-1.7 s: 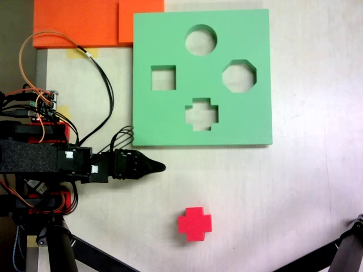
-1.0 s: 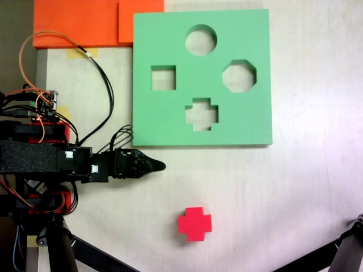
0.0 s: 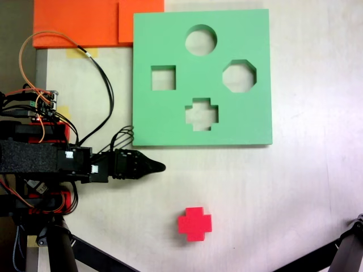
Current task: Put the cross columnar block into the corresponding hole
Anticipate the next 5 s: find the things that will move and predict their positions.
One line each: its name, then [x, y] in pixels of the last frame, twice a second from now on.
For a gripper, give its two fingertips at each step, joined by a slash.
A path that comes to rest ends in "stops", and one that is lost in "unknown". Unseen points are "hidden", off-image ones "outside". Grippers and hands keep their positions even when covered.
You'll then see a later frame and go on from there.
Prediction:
black robot gripper: [164, 167]/[165, 168] [148, 173]/[147, 178] [131, 179]/[129, 188] [122, 186]/[119, 201] [142, 194]/[139, 224] [162, 203]/[158, 248] [183, 213]/[178, 264] [190, 214]/[186, 266] [192, 214]/[189, 266] [191, 214]/[189, 256] [191, 215]/[189, 247]

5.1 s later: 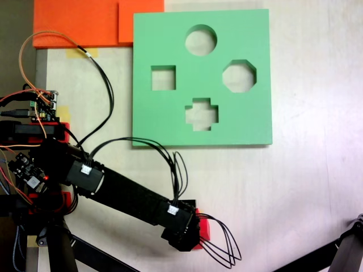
red cross-shaped block: [193, 228] [192, 189] [191, 151] [190, 112] [196, 110] [197, 109] [199, 109] [200, 111] stops
black robot gripper: [191, 215]/[189, 245] [188, 176]/[186, 206] [185, 137]/[183, 167] [182, 98]/[180, 128] [187, 97]/[184, 127] [188, 95]/[185, 125] [190, 95]/[187, 124] [193, 95]/[190, 127] [184, 94]/[184, 133] [154, 118]/[165, 138] [156, 162]/[165, 182]

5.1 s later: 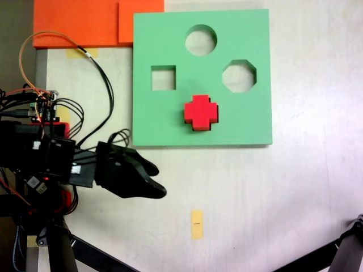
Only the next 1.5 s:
black robot gripper: [158, 172]/[166, 193] [163, 166]/[167, 175] [165, 163]/[167, 163] [164, 162]/[165, 163]

